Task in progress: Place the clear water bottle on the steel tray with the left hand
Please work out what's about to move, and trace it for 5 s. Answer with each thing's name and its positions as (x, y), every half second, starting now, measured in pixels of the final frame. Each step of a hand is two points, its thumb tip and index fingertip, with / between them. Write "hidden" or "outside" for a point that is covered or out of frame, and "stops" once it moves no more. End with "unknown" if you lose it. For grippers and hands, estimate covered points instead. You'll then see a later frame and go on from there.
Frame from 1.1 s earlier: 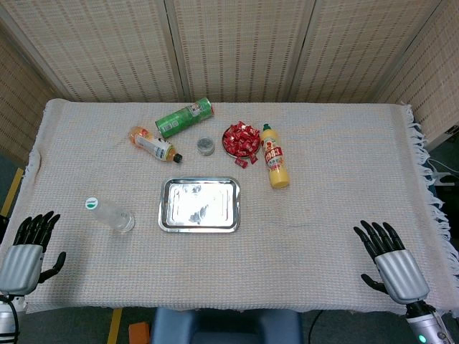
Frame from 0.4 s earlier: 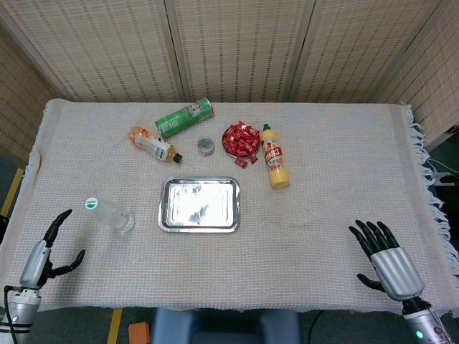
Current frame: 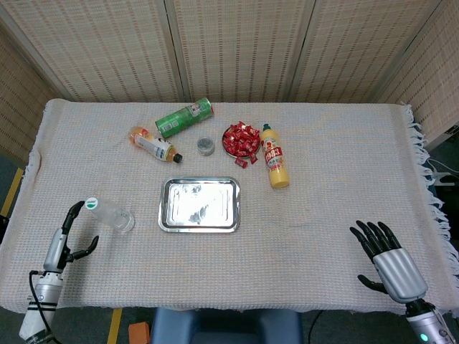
clear water bottle: (112, 215) (112, 215) (113, 214) (112, 214) (70, 199) (108, 212) (98, 204) (109, 210) (108, 211) (142, 210) (174, 206)
left robot hand: (98, 236)/(84, 201) (113, 231)/(102, 198) (121, 226)/(110, 193) (119, 222)/(116, 202) (81, 206)/(72, 185) (119, 222)/(119, 202) (111, 213)/(110, 192) (121, 220)/(122, 198) (121, 221)/(122, 200) (150, 220)/(152, 199) (180, 215)/(179, 195)
right robot hand: (359, 276)/(351, 228) (358, 277)/(349, 229) (358, 279)/(348, 230) (357, 279)/(347, 231) stops

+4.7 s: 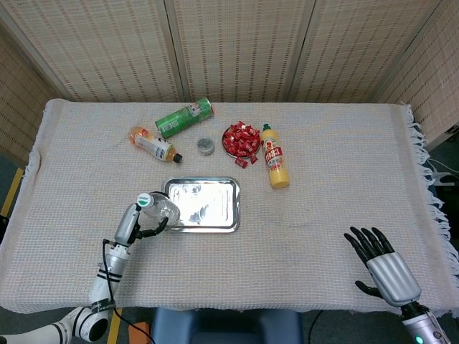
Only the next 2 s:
clear water bottle: (160, 208) (184, 204) (178, 204) (174, 205) (175, 206)
left robot hand: (167, 218)/(169, 196) (189, 214)/(186, 193) (185, 215)/(180, 186) (181, 216)/(175, 181) (182, 218)/(176, 181)

